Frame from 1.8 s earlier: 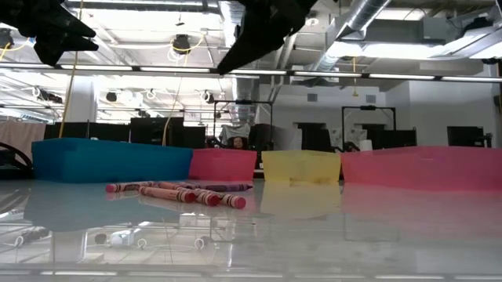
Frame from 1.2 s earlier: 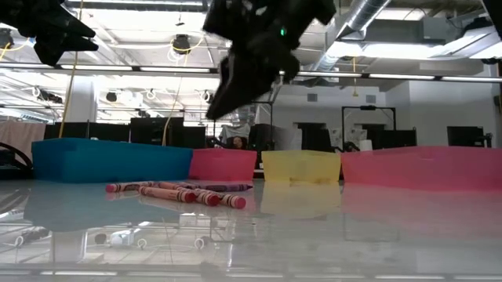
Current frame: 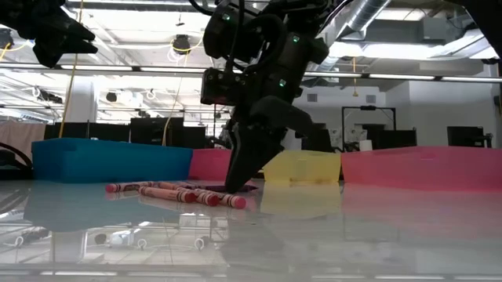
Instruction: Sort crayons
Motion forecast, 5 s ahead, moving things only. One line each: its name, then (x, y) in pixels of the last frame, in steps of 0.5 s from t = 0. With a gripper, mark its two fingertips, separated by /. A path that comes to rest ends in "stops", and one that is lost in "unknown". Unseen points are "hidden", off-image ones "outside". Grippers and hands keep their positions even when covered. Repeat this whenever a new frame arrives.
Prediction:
purple crayon: (227, 188) (233, 189) (225, 167) (209, 130) (205, 108) (218, 110) (223, 118) (225, 131) hidden hidden hidden
robot's right gripper: (250, 210)/(245, 207) (250, 209)/(249, 209) (243, 156)/(243, 156) (199, 117)/(199, 117) (207, 111)/(207, 111) (222, 112)/(222, 112) (228, 118)/(229, 118) (229, 130)/(229, 130) (228, 135)/(230, 136) (227, 136)/(230, 136) (186, 113)/(189, 115)

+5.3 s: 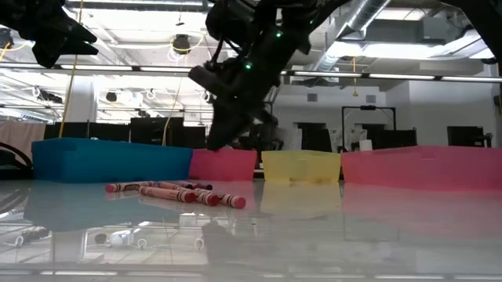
purple crayon: (193, 186) (193, 186) (193, 186) (193, 186) (193, 186) (205, 186) (258, 185) (285, 182) (289, 182) (285, 182) (284, 182)
red-orange crayon: (184, 186) (184, 186) (184, 186) (184, 186) (184, 186) (187, 186) (200, 185) (203, 185) (209, 185) (218, 184) (222, 183)
robot's right gripper: (205, 142)/(209, 143) (204, 146)/(208, 147) (200, 161)/(204, 162) (200, 168)/(207, 169) (200, 168)/(207, 169) (198, 167)/(205, 168) (191, 180)/(198, 180) (189, 170)/(196, 170) (201, 169)/(206, 168) (206, 170)/(211, 169) (211, 170)/(217, 168)

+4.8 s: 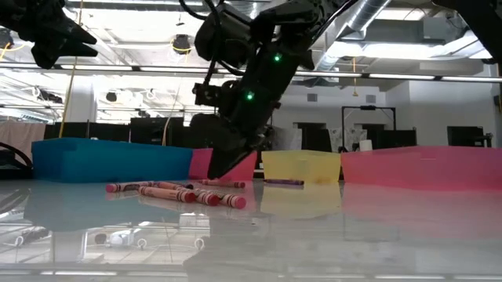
red-orange crayon: (222, 183) (222, 183) (225, 183) (226, 183) (225, 183) (227, 175) (253, 163) (280, 143) (289, 136) (293, 143) (297, 150)
robot's right gripper: (214, 175)/(219, 174) (216, 177)/(224, 173) (220, 180)/(227, 177) (230, 192)/(237, 189) (231, 192)/(233, 191) (224, 181)/(224, 181) (250, 160)/(250, 160) (282, 148)/(282, 148) (301, 132)/(301, 132) (300, 145)/(300, 145) (299, 153)/(300, 152)

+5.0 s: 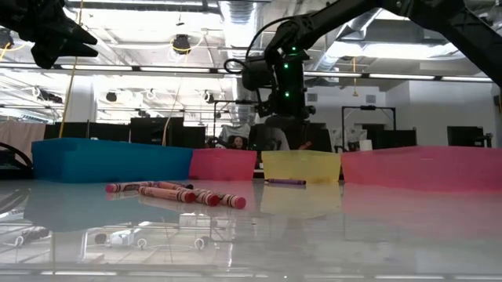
robot's right gripper: (299, 153)/(300, 152) (301, 153)/(302, 152) (300, 153)/(302, 151) (262, 110)/(264, 110) (303, 89)/(304, 89) (284, 132)/(287, 133) (288, 166)/(291, 166) (295, 171)/(298, 170) (296, 172)/(298, 171) (295, 174)/(301, 171) (296, 190)/(302, 187)

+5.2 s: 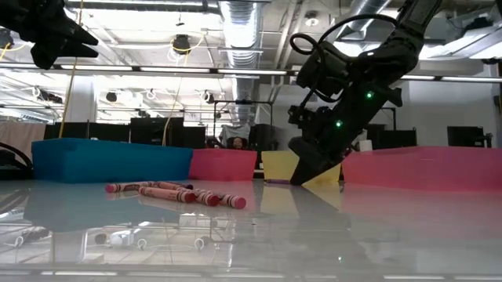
purple crayon: (284, 182) (282, 182) (274, 174) (255, 154) (237, 135) (229, 138) hidden hidden hidden hidden hidden
robot's right gripper: (298, 192)/(303, 189) (301, 192)/(301, 192) (275, 175)/(275, 175) (234, 117)/(234, 117) (236, 121)/(237, 121) (231, 139)/(232, 139) (232, 140)/(235, 140) (190, 101)/(194, 102) (175, 146)/(180, 145) (178, 162)/(183, 161) (183, 169)/(188, 169)

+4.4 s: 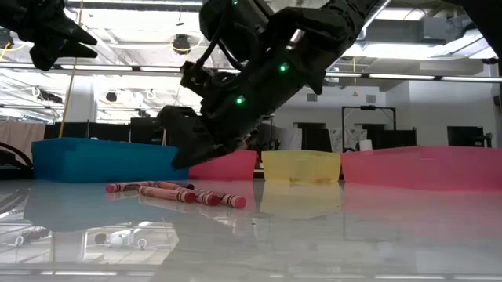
purple crayon: (175, 186) (175, 186) (175, 186) (175, 186) (188, 186) (194, 186) (195, 186) (196, 174) (194, 135) (209, 129) hidden
robot's right gripper: (178, 163)/(183, 162) (183, 169)/(188, 169) (183, 170)/(188, 169) (174, 180)/(180, 179) (183, 189)/(189, 188) (197, 197)/(202, 196) (199, 196)/(199, 196) (197, 177)/(197, 177) (191, 135)/(192, 135) (210, 124)/(210, 124) (221, 138)/(223, 139)

